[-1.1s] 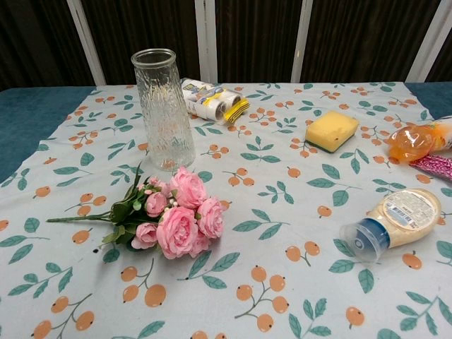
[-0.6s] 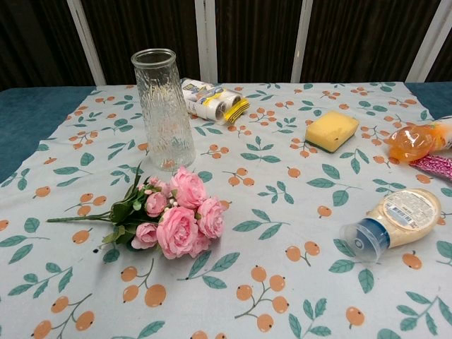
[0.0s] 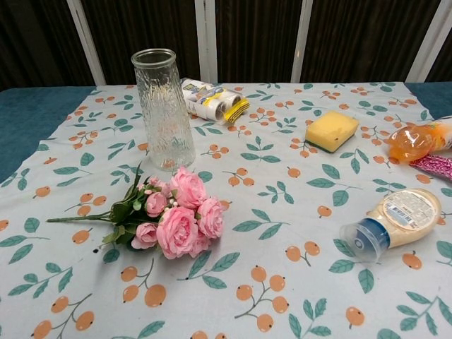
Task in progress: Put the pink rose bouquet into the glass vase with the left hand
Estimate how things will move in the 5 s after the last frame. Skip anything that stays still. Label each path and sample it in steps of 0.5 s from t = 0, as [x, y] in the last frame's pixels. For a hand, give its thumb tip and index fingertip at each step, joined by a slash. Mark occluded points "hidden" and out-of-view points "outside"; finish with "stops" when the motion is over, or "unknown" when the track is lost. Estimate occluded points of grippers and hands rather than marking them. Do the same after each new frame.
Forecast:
pink rose bouquet: [160, 215] [160, 215] [160, 215] [160, 215] [160, 216] [159, 216] [160, 188] [142, 73] [121, 7] [132, 6] [162, 6]
left robot hand: outside [5, 195]/[42, 115] [90, 227]/[119, 150] [148, 239]/[176, 165] [158, 247]/[180, 187] [158, 239]/[174, 195] [157, 206]/[166, 163] outside outside outside outside

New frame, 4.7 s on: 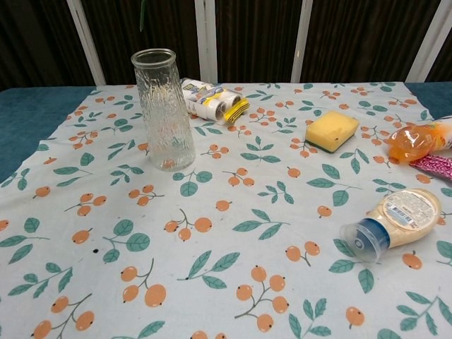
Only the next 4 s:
pink rose bouquet: [143, 6] [174, 6] [155, 6] [145, 9] [140, 22] [133, 31] stops

